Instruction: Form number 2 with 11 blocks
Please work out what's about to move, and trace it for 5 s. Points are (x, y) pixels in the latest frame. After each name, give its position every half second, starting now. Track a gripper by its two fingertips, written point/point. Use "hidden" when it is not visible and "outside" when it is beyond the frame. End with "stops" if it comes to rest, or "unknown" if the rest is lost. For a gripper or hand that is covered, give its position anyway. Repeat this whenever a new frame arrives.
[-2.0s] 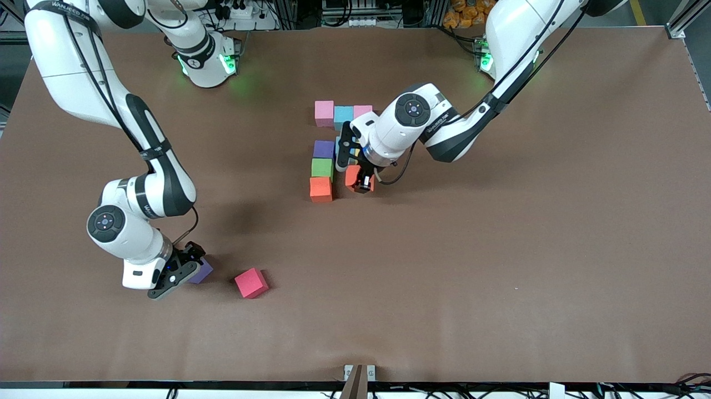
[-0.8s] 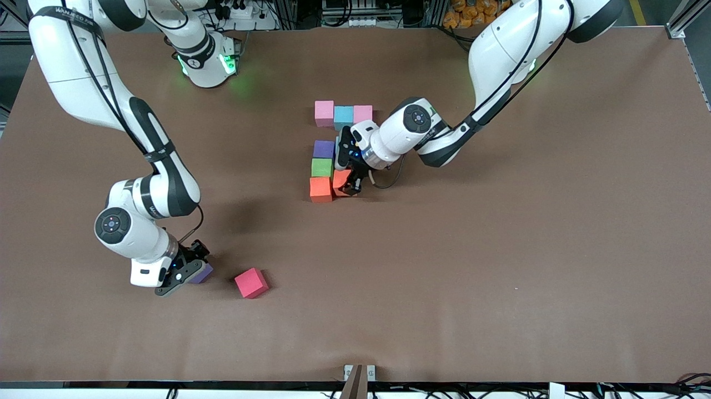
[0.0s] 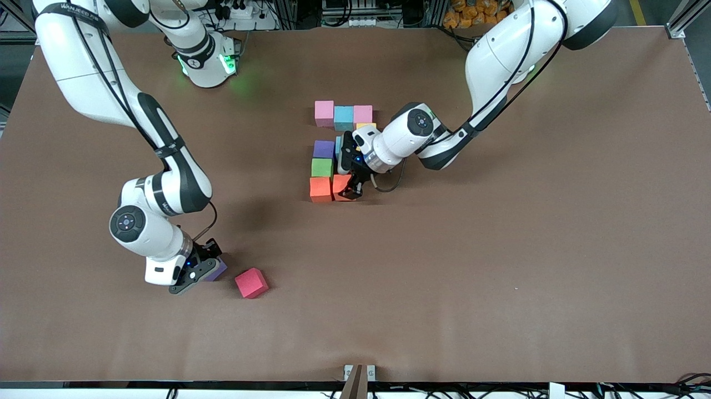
purple block: (213, 268) (214, 267) (214, 267) (214, 267) (214, 267) (214, 267) (215, 264) (220, 258) (230, 249) (256, 240) (308, 216)
robot's left gripper: (341, 180)/(340, 195) (341, 180)/(339, 195) (340, 179)/(338, 193) (340, 180)/(338, 195) (339, 181)/(337, 196) (339, 181)/(337, 196) (339, 178)/(337, 199) (340, 177)/(337, 201) (333, 175)/(331, 200) (325, 156)/(326, 183) (352, 145)/(363, 175)
robot's right gripper: (199, 273)/(216, 261) (201, 272)/(216, 261) (201, 271)/(216, 261) (201, 271)/(216, 260) (201, 271)/(216, 260) (201, 271)/(217, 260) (201, 270)/(217, 260) (203, 262)/(219, 252) (216, 255)/(233, 246) (245, 244)/(262, 238) (298, 214)/(315, 216)

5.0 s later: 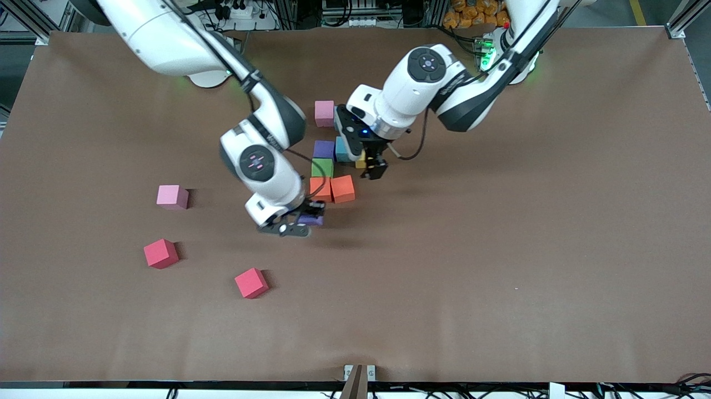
purple block: (310, 215) (339, 194) (354, 188) (363, 185) (364, 189) (369, 191) (373, 188) (373, 187) (369, 187) (366, 188) (363, 189)
robot's left gripper: (353, 145)/(364, 175) (395, 128)/(412, 159) (447, 133)/(471, 162) (508, 155)/(542, 179) (563, 179)/(608, 186) (587, 166)/(636, 169) (604, 159)/(653, 160) (602, 145)/(652, 146) stops
robot's right gripper: (299, 213)/(317, 215) (330, 189)/(345, 196) (350, 175)/(361, 187) (356, 175)/(360, 191) (359, 177)/(360, 194) (365, 180)/(365, 196) (369, 175)/(369, 192) (370, 177)/(369, 193) (366, 178)/(366, 193) (362, 177)/(362, 193) (359, 178)/(359, 194)

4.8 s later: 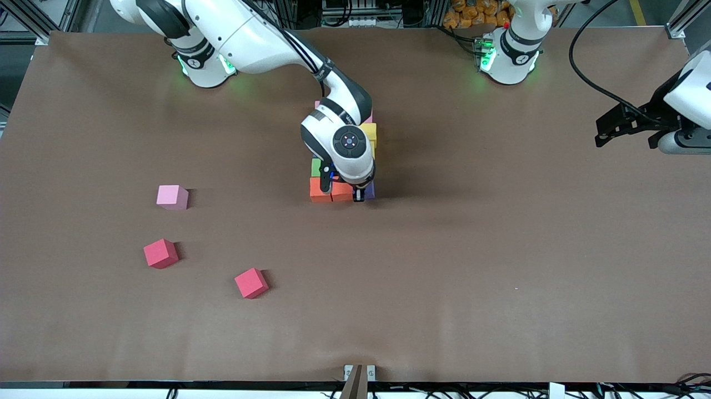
robot's left gripper: (599, 144)/(648, 145) (597, 143)/(647, 145) (596, 143)/(645, 145) (595, 143)/(644, 145) (593, 143)/(642, 145) (582, 143)/(631, 145) stops
robot's right gripper: (360, 178)/(360, 193) (358, 180)/(358, 195) (355, 177)/(353, 202) (357, 176)/(356, 204) (338, 170)/(349, 198) (267, 182)/(293, 203) (200, 191)/(232, 201) (162, 186)/(198, 188) (93, 176)/(136, 174) (12, 145)/(64, 141) (8, 144)/(60, 140)

